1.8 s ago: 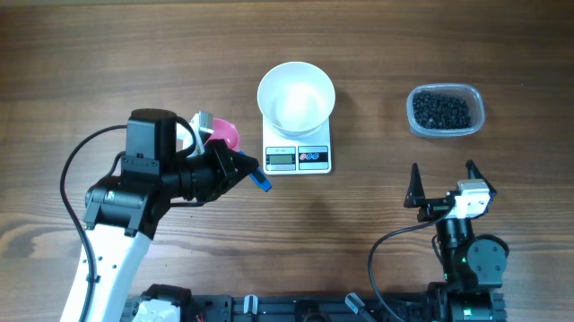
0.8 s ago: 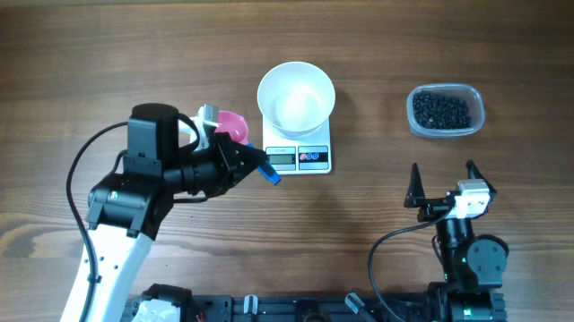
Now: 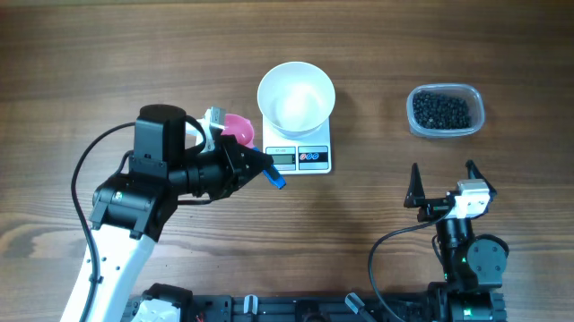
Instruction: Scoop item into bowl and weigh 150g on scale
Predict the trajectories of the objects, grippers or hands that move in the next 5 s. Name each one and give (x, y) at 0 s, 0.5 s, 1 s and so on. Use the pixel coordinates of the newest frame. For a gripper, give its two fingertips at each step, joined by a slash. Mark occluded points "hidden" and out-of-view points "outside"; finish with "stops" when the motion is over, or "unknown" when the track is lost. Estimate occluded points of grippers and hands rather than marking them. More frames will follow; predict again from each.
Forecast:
pink scoop with blue handle: (248, 144) (253, 147) (253, 147) (261, 147) (270, 147) (284, 149) (291, 147) (290, 147) stops
left gripper: (272, 158)/(266, 165) (277, 161)/(272, 168) (277, 161)/(272, 168) (286, 163)/(280, 170) (295, 165)/(289, 171) (309, 167)/(302, 174) (315, 165)/(309, 172) (315, 164)/(308, 171) stops

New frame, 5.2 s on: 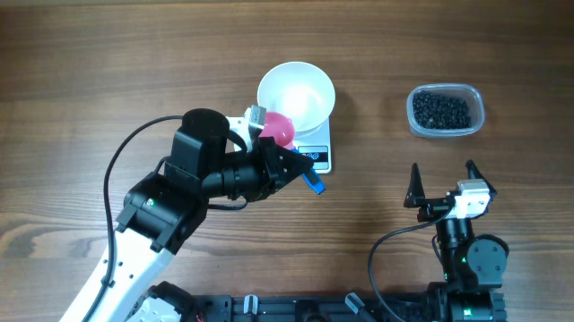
pink scoop with blue handle: (287, 144) (286, 143) (285, 142) (284, 141) (284, 140) (283, 140) (283, 140) (285, 131) (284, 106) (294, 97) (306, 101)
left gripper: (313, 161)/(307, 167) (312, 159)/(305, 166) (311, 158)/(304, 165) (310, 157)/(304, 164) (310, 157)/(303, 164) (309, 157)/(303, 164) (309, 157)/(303, 164) (312, 149)/(305, 156) (314, 122)/(308, 130) (326, 111)/(320, 119) (339, 115)/(332, 123)
right gripper: (415, 164)/(470, 161) (415, 164)/(470, 161) (413, 168)/(463, 158) (411, 174)/(454, 155) (409, 180)/(445, 151) (393, 157)/(411, 140) (373, 151)/(376, 142) (354, 165)/(353, 152) (340, 158)/(343, 143) (337, 153)/(344, 137) (338, 148)/(345, 135)

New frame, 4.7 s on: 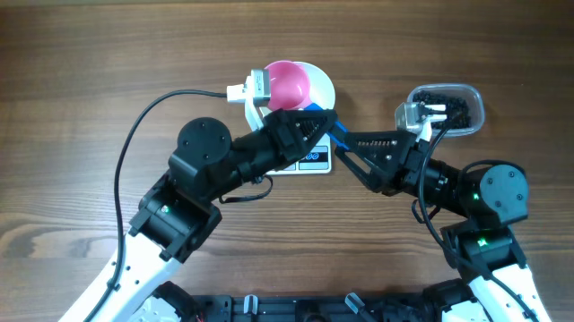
pink scoop with blue handle: (303, 99) (308, 103) (312, 106) (319, 103) (343, 102) (384, 118) (413, 129) (403, 141) (395, 152) (395, 157) (396, 159)
left gripper: (335, 114)/(328, 122) (341, 117)/(334, 124) (345, 119)/(338, 126) (347, 123)/(334, 137) (340, 141)/(323, 161) (298, 153)/(297, 171) (265, 159)/(276, 177) stops
right gripper: (337, 151)/(345, 136) (339, 147)/(345, 135) (341, 143)/(344, 134) (346, 138)/(349, 131) (365, 133)/(366, 126) (397, 142)/(399, 135) (420, 148)/(423, 141) (411, 160)/(414, 154) (404, 171)/(407, 164) (404, 175)/(407, 169) (404, 177)/(407, 171)

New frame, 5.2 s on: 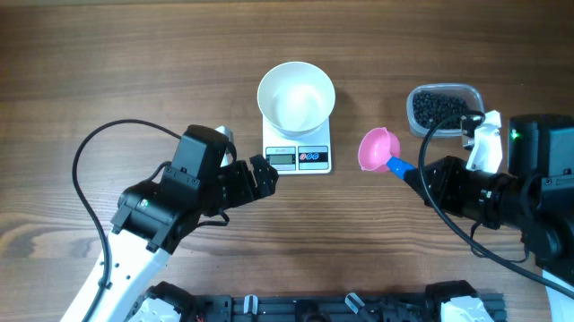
pink scoop with blue handle: (396, 159) (393, 147) (416, 111) (439, 75) (463, 87) (467, 42) (506, 38) (529, 33) stops
left gripper: (265, 159)/(276, 177) (265, 159)/(276, 177) (270, 155)/(280, 172) (274, 150)/(283, 166) (282, 161)/(285, 179) (266, 123)/(271, 154) (309, 154)/(310, 173) (311, 148)/(311, 166) (309, 160)/(309, 176) (312, 158)/(312, 173) (312, 155)/(312, 170)
right gripper: (404, 177)/(407, 171) (404, 166)/(406, 159) (423, 136)/(428, 130) (443, 106)/(449, 100) (461, 115)/(467, 109) (467, 81)/(474, 76) (502, 67)/(510, 64) (523, 62)/(531, 59) stops

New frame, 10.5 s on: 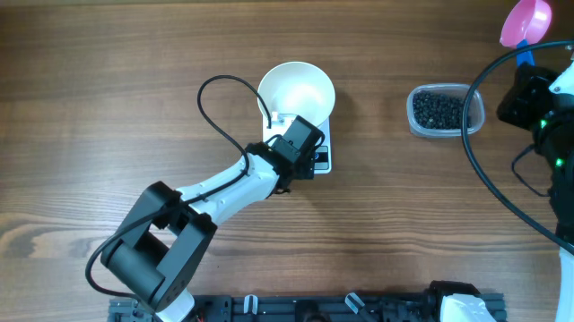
pink scoop with blue handle: (526, 38) (526, 38) (526, 38) (524, 42) (523, 43) (522, 16) (526, 8) (529, 7) (530, 2) hidden hidden
left gripper: (314, 158)/(313, 172) (314, 158)/(313, 171) (315, 157)/(314, 171) (287, 146)/(287, 168) (237, 140)/(242, 166) stops
right gripper: (520, 67)/(528, 64) (520, 67)/(528, 64) (520, 67)/(528, 64) (519, 70)/(527, 68) (518, 72)/(526, 69) (517, 46)/(525, 44) (520, 38)/(529, 36) (522, 32)/(532, 29) (523, 23)/(533, 21) outside outside

